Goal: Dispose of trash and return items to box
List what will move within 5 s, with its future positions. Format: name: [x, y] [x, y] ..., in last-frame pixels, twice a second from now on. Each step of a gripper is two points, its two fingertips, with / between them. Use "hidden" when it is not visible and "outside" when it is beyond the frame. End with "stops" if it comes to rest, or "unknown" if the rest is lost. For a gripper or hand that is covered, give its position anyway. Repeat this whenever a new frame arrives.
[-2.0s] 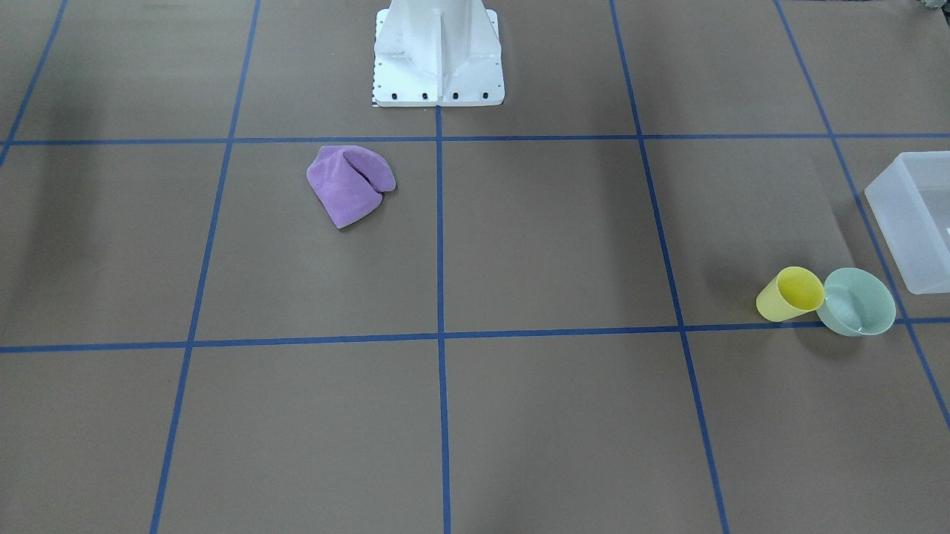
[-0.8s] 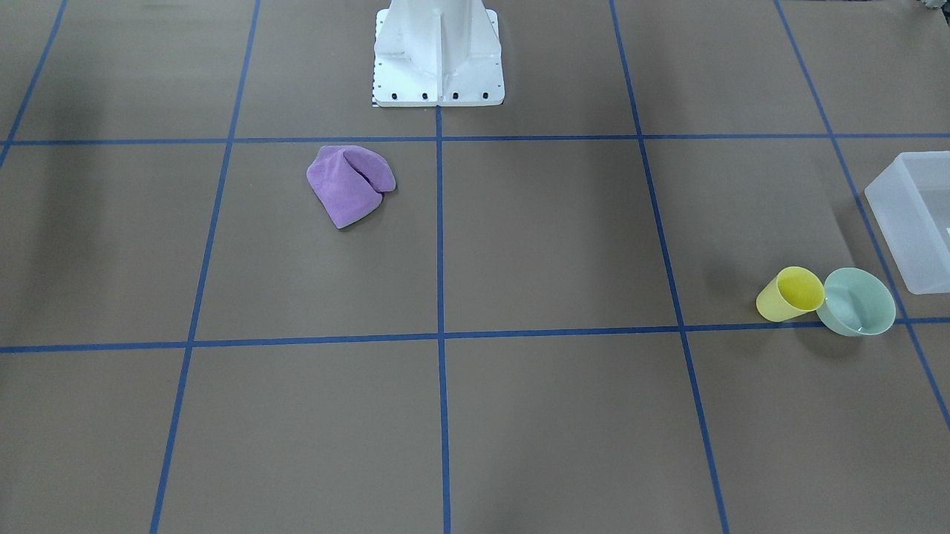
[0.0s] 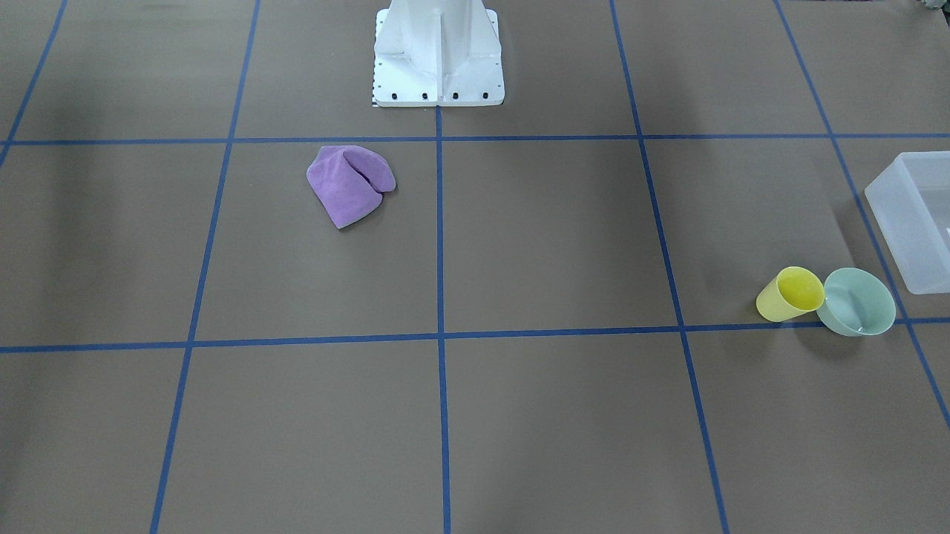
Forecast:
yellow cup: [790, 295] [790, 295] [790, 295] [790, 295] [790, 295] [801, 289] [847, 264] [893, 238] [919, 224] hidden hidden
robot's left gripper: outside outside [934, 282]/[880, 274] [882, 307]/[833, 302] [844, 306]/[807, 300] [828, 303]/[805, 299] [817, 292]/[816, 291] [873, 247]/[872, 247] outside outside outside

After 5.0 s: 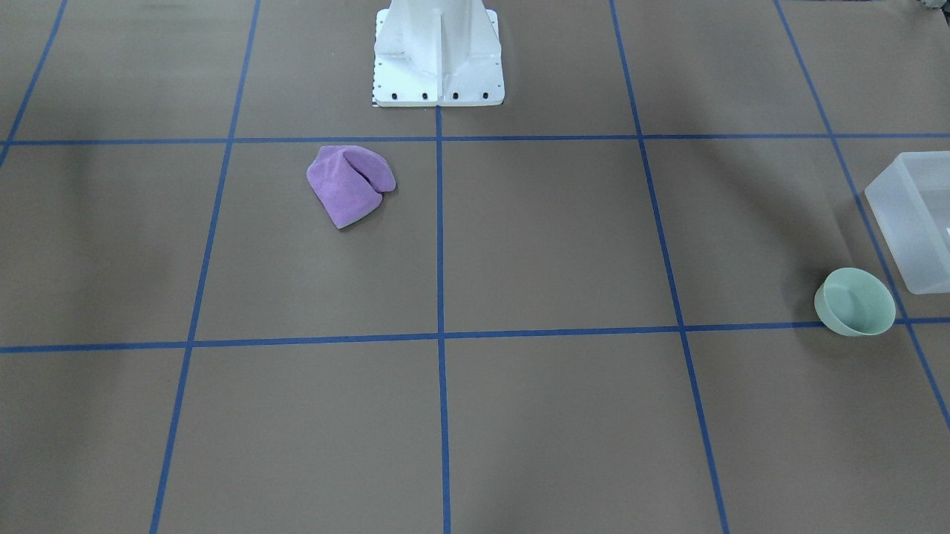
robot's left gripper: outside outside outside outside outside outside outside/[921, 278] [917, 331]/[865, 321] [878, 333]/[845, 323] [876, 324]/[874, 324] [933, 310]/[932, 309]

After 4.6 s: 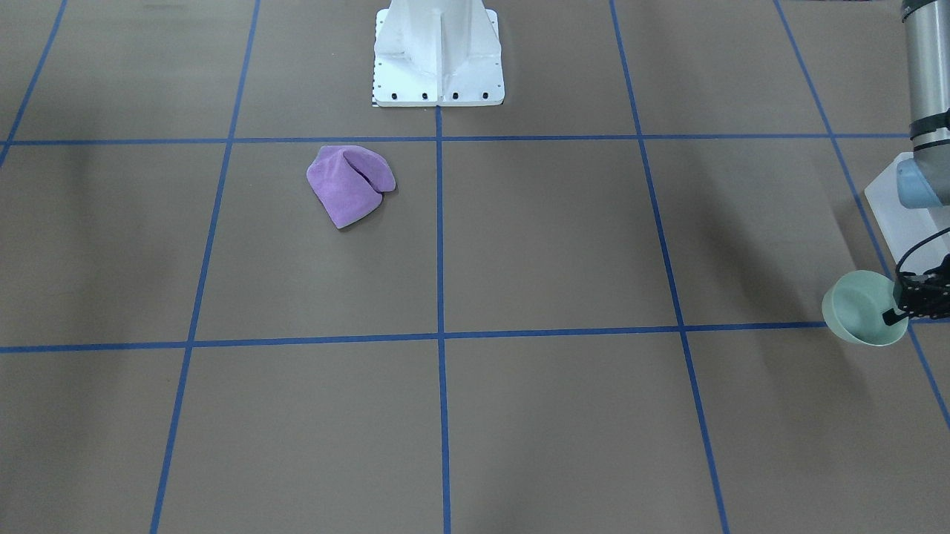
mint green bowl: [865, 309] hidden hidden hidden hidden hidden hidden hidden [946, 231] stops
robot's left gripper: [887, 323]/[885, 323] outside outside outside outside outside outside outside outside outside outside

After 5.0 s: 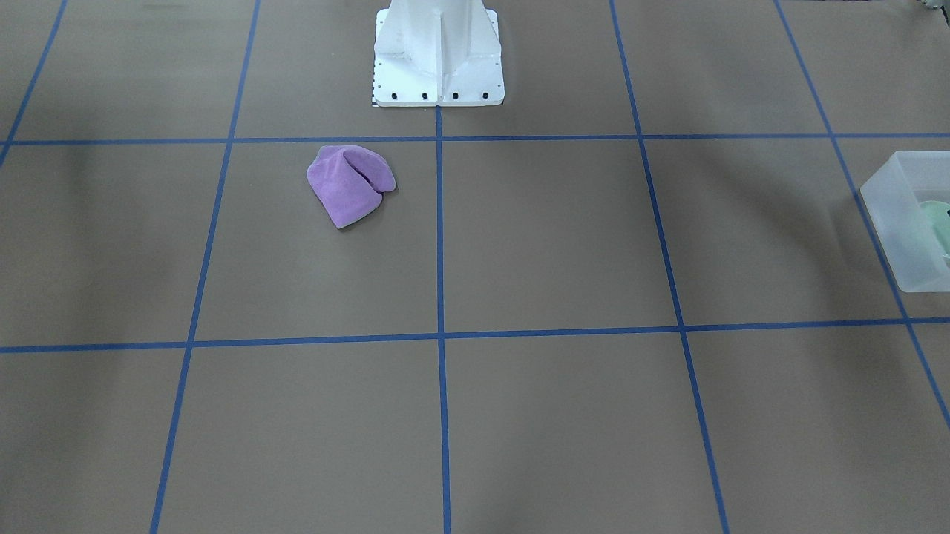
robot's left gripper: outside outside outside outside/[937, 164] outside/[936, 160] outside/[938, 156] outside/[948, 157] outside stops
robot's right gripper: outside outside [132, 133]/[64, 134] [264, 124]/[206, 122] [316, 125]/[266, 121] [347, 147]/[302, 139] [359, 154]/[325, 146] [362, 150]/[335, 143] [360, 153]/[333, 146] [356, 158]/[334, 152] [346, 155]/[345, 154]

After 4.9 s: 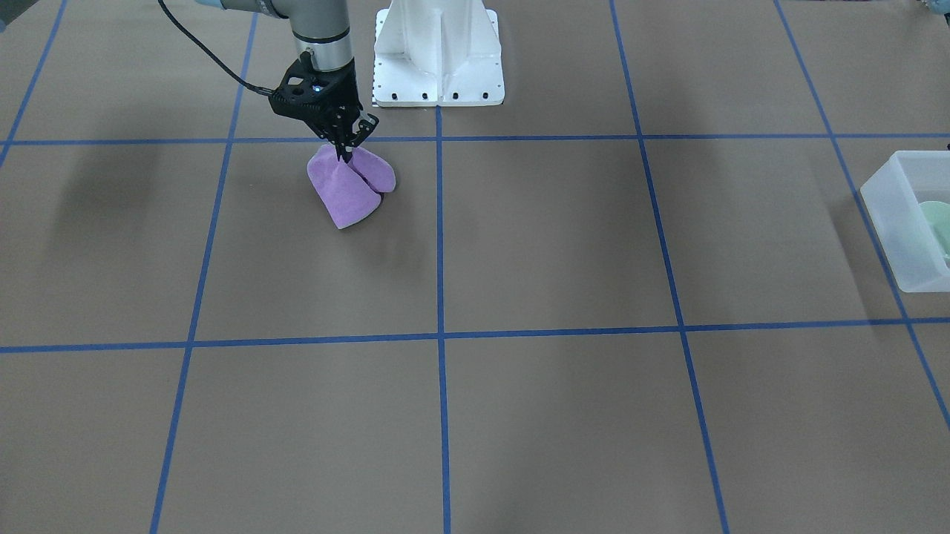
purple cloth: [349, 184] [297, 174] [246, 165] hidden hidden hidden hidden hidden hidden hidden hidden
robot's left gripper: outside outside outside/[949, 149] outside/[946, 148] outside/[945, 147] outside/[945, 146] outside/[945, 146] outside/[945, 146] outside/[943, 141] outside/[940, 132] outside/[933, 124]
robot's right gripper: [346, 155]/[345, 155] [318, 136]/[316, 135] [206, 125]/[204, 125] outside outside outside outside outside outside outside outside

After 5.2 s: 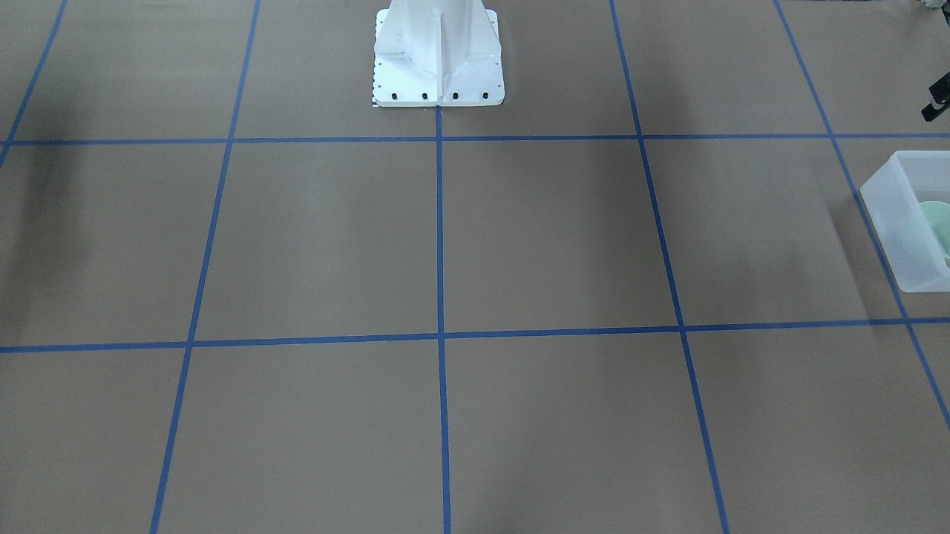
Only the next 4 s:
robot's left gripper: outside/[928, 120] outside/[941, 108] stops

